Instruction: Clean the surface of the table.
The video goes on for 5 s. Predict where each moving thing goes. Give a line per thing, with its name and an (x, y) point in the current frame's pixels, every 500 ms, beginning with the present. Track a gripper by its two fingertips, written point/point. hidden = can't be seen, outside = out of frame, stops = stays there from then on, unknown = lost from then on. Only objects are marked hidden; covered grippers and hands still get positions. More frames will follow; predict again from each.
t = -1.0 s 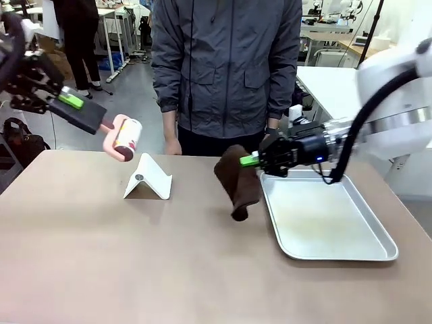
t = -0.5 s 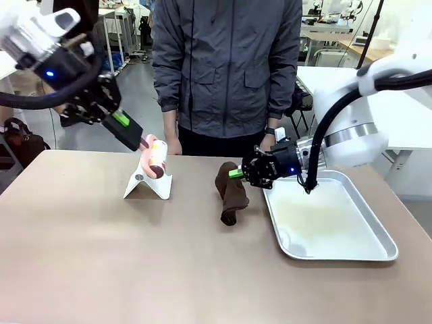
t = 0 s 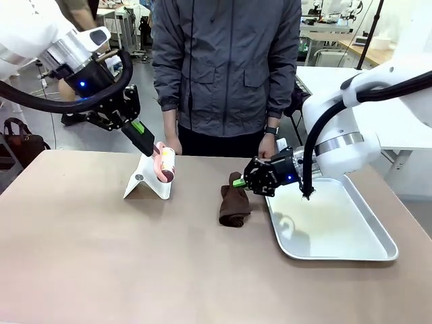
pink lint roller with black handle: (152, 151) (153, 151) (156, 156) (159, 162) (160, 166) (159, 168) (158, 169) (158, 169) (154, 169) stops
robot's left gripper: (143, 132)/(136, 136) (144, 133)/(137, 137) (148, 138)/(141, 141) (153, 149)/(146, 151) (156, 148)/(149, 150) (155, 150)/(148, 152) (153, 152)/(146, 154) (158, 148)/(138, 155) (151, 148)/(131, 155) (151, 140)/(123, 150) (142, 129)/(115, 144)
robot's right gripper: (235, 188)/(234, 186) (236, 190)/(235, 188) (237, 193)/(235, 191) (233, 195)/(231, 193) (232, 194)/(230, 192) (231, 195)/(229, 193) (231, 196)/(229, 194) (234, 199)/(226, 192) (235, 203)/(224, 192) (240, 204)/(221, 185) (246, 194)/(228, 175)

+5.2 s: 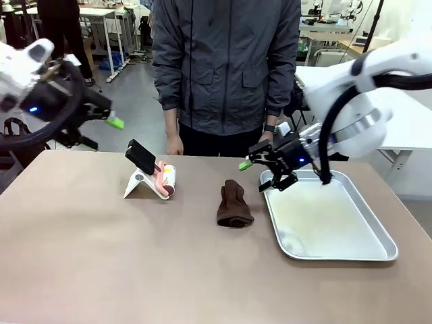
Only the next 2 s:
robot's left gripper: (125, 128)/(102, 147) (76, 144)/(76, 166) (69, 155)/(79, 175) (68, 150)/(79, 170) (68, 150)/(80, 170)
robot's right gripper: (257, 190)/(239, 170) (289, 199)/(284, 168) (330, 194)/(336, 161) stops

